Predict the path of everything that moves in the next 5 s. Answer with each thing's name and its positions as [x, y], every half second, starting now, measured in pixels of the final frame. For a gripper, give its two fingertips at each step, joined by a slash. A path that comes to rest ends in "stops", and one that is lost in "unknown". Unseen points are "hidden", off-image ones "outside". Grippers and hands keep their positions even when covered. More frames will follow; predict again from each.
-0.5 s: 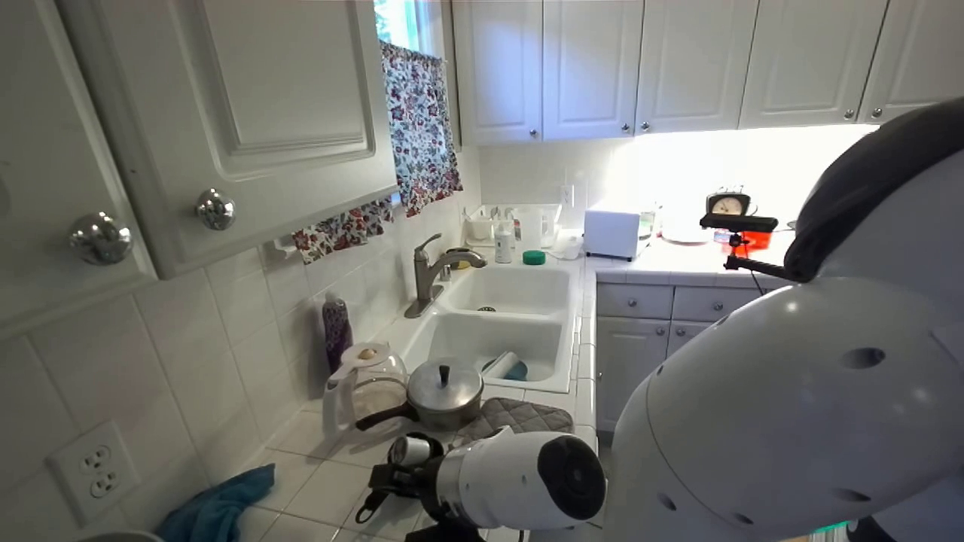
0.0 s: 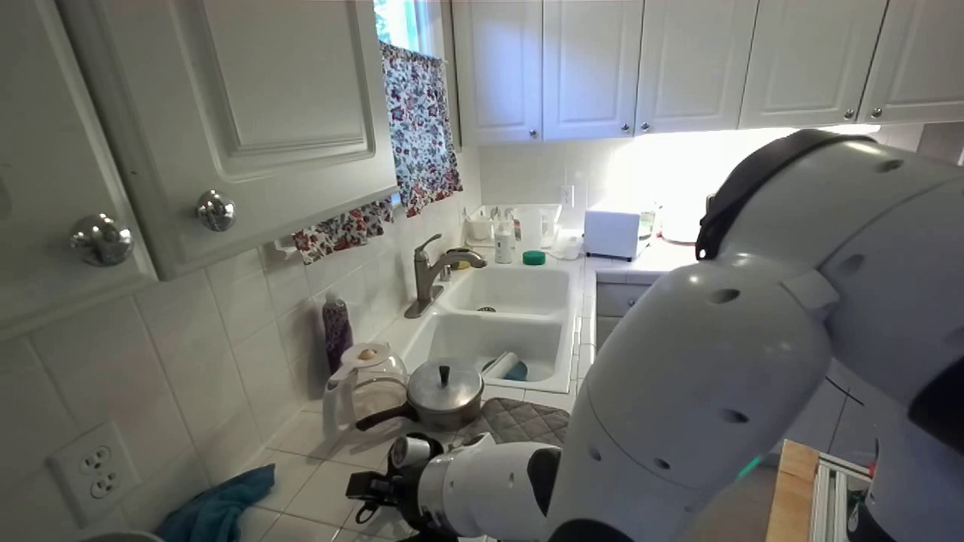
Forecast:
black measuring cup: [404, 471] [404, 471] [404, 471] [404, 471] [404, 471] [404, 471] [404, 471] [402, 470] [399, 468] [395, 467] [383, 472]
small white coffee pod: [408, 450] [408, 450] [408, 450] [408, 450] [408, 450] [408, 450] [408, 450] [406, 449] [402, 447] [398, 446] [387, 451]
gripper: [395, 504]/[350, 493] [379, 505]/[347, 496] [367, 509]/[357, 506] [372, 537]/[336, 522] [399, 516]/[354, 492] [395, 499]/[354, 473] [380, 502]/[341, 475] [366, 500]/[340, 482] [355, 494]/[352, 492] [351, 499]/[350, 499] [333, 530]/[333, 530]

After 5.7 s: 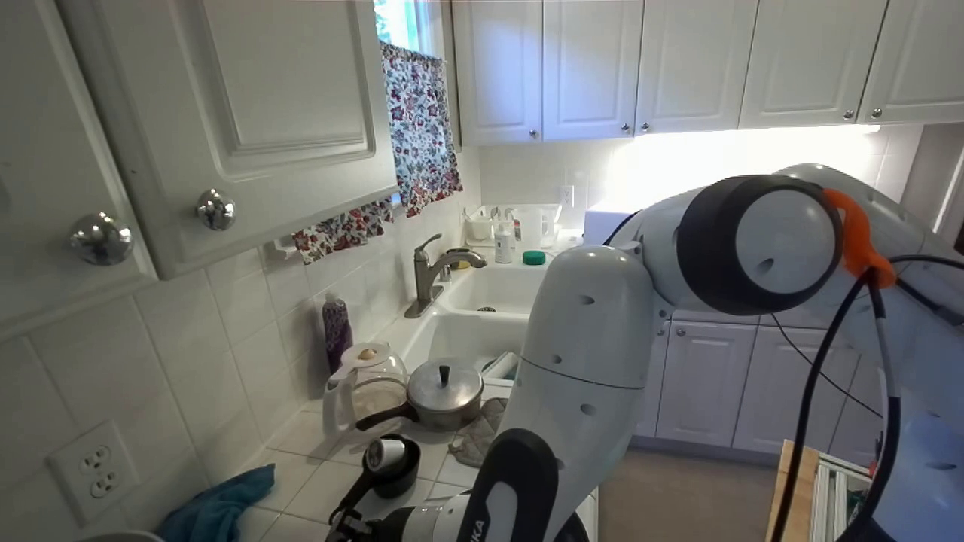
black measuring cup: [380, 474] [380, 474] [380, 474] [379, 474] [378, 472] [366, 465] [344, 453] stops
small white coffee pod: [384, 453] [384, 453] [384, 453] [384, 453] [383, 452] [373, 447] [354, 438] stops
gripper: outside/[327, 540] [382, 524]/[342, 496] [373, 507]/[332, 480] [351, 512]/[309, 487] [336, 512]/[313, 498] [324, 507]/[322, 506] [322, 510]/[321, 509] [320, 524]/[311, 519] [339, 530]/[303, 515] [351, 516]/[303, 493] [352, 509]/[311, 470]

